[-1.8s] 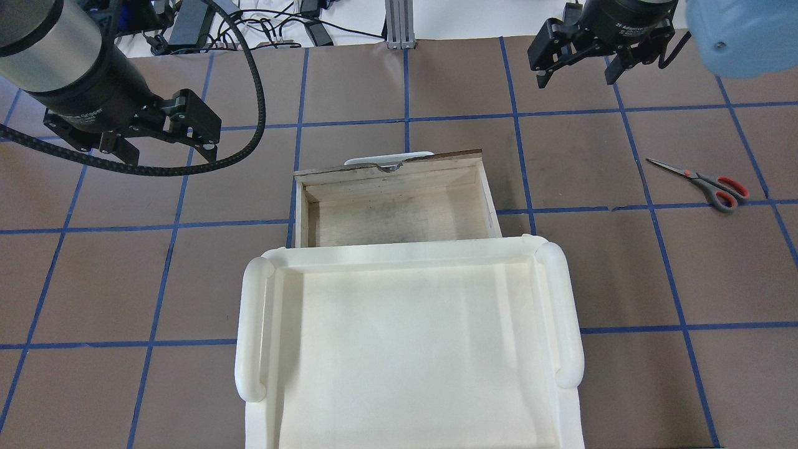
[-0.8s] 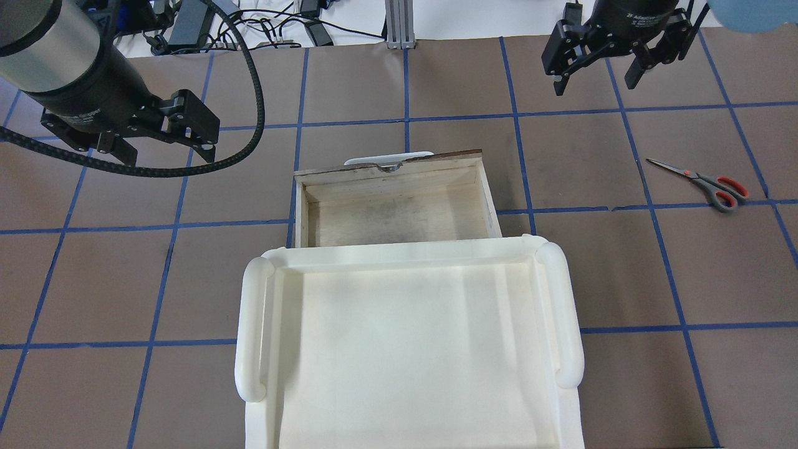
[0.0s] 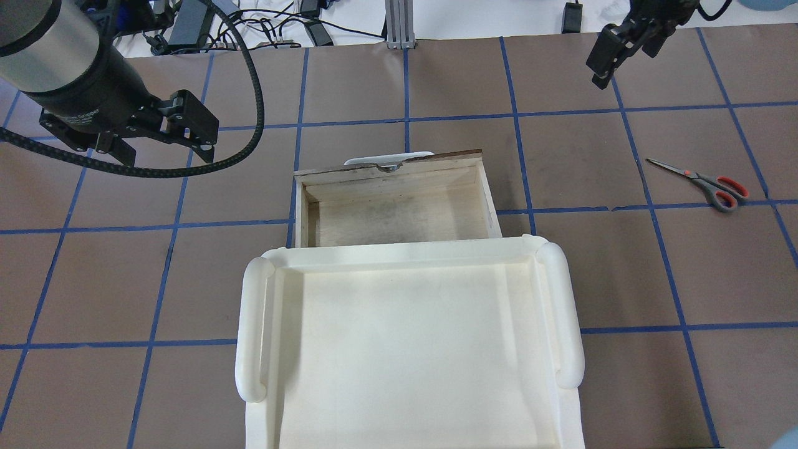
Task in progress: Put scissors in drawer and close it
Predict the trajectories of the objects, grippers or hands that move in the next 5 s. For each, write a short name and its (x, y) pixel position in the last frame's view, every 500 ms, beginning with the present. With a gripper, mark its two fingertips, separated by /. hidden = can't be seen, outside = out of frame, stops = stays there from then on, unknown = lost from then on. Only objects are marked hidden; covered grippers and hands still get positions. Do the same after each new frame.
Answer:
scissors with orange and grey handles: (706, 185) (706, 185) (706, 185) (706, 185) (706, 185) (706, 185) (706, 148) (678, 118) (583, 107) (483, 134) (441, 160)
robot's right gripper: (601, 83)/(648, 54) (681, 108)/(706, 73) (703, 163)/(718, 130) (704, 190)/(713, 163) (702, 192)/(711, 166) (703, 187)/(707, 175) (714, 164)/(719, 152) (679, 114)/(684, 99) (579, 111)/(580, 94) (483, 140)/(481, 123) (441, 172)/(440, 154)

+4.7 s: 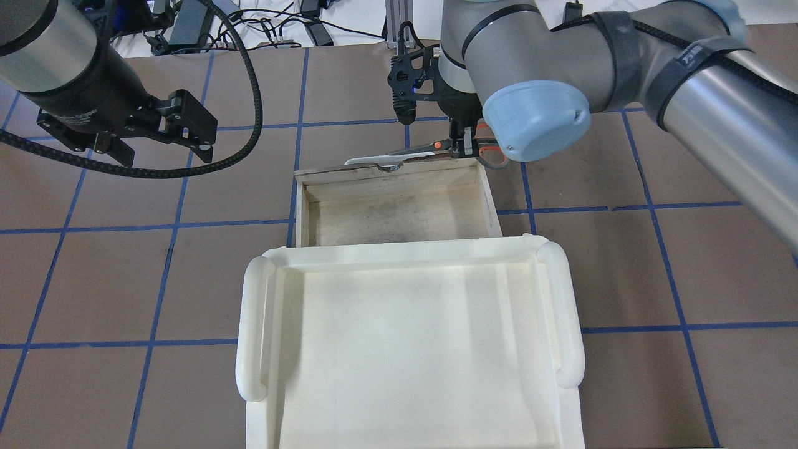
scissors with orange and grey handles: (453, 148) (429, 172) (410, 194) (403, 216) (400, 228) (395, 235) (395, 240) (393, 242) (396, 240) (405, 235) (409, 233)
robot's left gripper: (135, 161)/(208, 156) (135, 161)/(207, 157) (138, 162)/(210, 158) (134, 163)/(207, 157) (139, 168)/(210, 163) (137, 166)/(208, 161) (140, 161)/(210, 156) (141, 159)/(212, 154) (143, 161)/(213, 156) (146, 160)/(215, 155) (160, 138)/(227, 127)
robot's right gripper: (458, 156)/(456, 138) (435, 181)/(434, 164) (418, 203)/(417, 186) (411, 224)/(409, 207) (408, 236)/(406, 219) (403, 242)/(402, 226) (404, 248)/(403, 232) (402, 257)/(399, 230) (395, 245)/(392, 199) (407, 200)/(406, 152) (483, 157)/(490, 108)

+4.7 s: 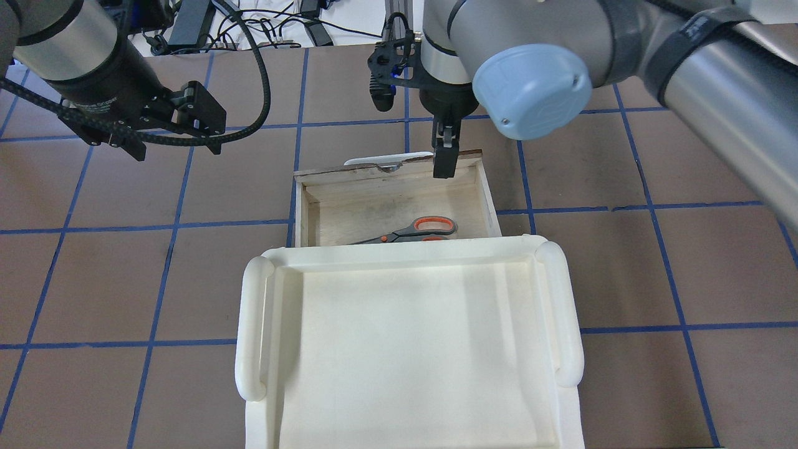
robot's left gripper: (147, 154)/(217, 147) (199, 120)/(262, 108) (268, 99)/(321, 87) (312, 98)/(361, 85) (342, 107)/(389, 97) (354, 114)/(399, 108) (359, 144)/(403, 139) (361, 151)/(406, 147) (363, 159)/(406, 155) (365, 163)/(408, 157) (367, 177)/(409, 170)
robot's right gripper: (441, 176)/(443, 127) (512, 142)/(527, 93) (523, 126)/(563, 87) (518, 117)/(574, 95) (536, 107)/(599, 97) (546, 105)/(613, 104) stops

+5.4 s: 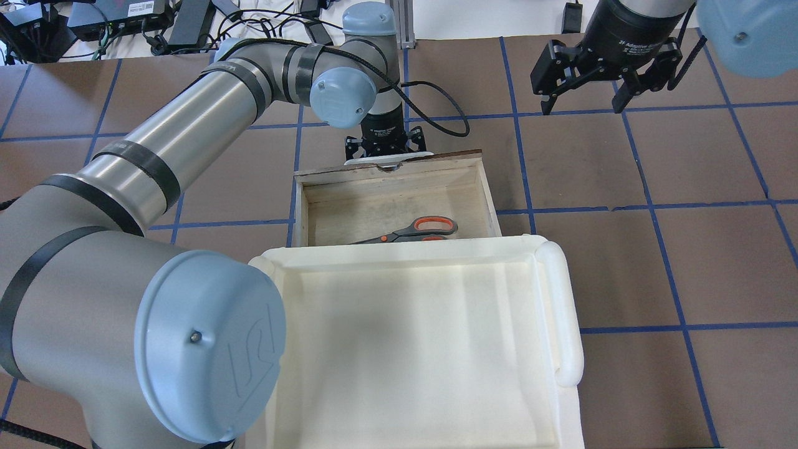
scissors with orange and grey handles: (409, 233) (413, 240) (413, 248) (413, 253) hidden hidden hidden hidden hidden hidden hidden
wooden drawer with white handle: (397, 217) (400, 222) (400, 231) (401, 244) (402, 262) (401, 278) hidden hidden hidden hidden hidden
robot's left gripper: (367, 181)/(410, 174) (373, 176)/(417, 169) (375, 176)/(421, 168) (377, 185)/(425, 177) (378, 201)/(426, 194) (372, 224)/(421, 218) (378, 242)/(429, 239) (379, 251)/(430, 249) (381, 248)/(433, 246) (379, 220)/(430, 218) (345, 180)/(400, 176)

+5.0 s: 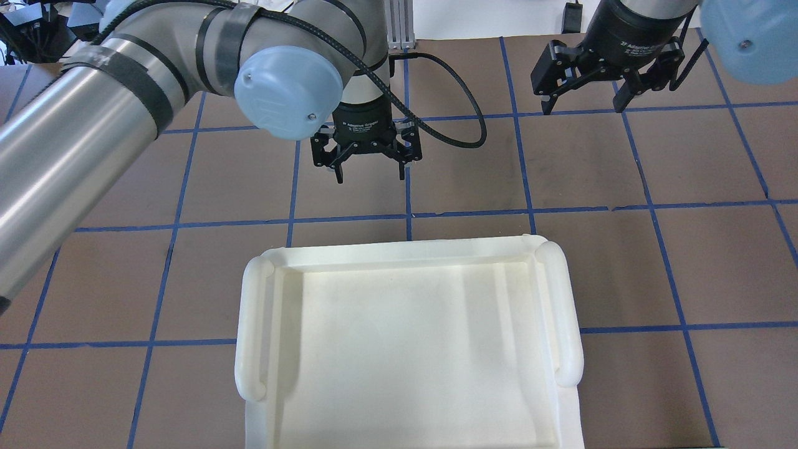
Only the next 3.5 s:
robot's left gripper: (343, 179)/(399, 175) (320, 173)/(384, 167) (264, 167)/(334, 159) (197, 147)/(271, 139) (190, 131)/(261, 129) (168, 129)/(240, 118) (169, 101)/(237, 95) (169, 116)/(238, 107)

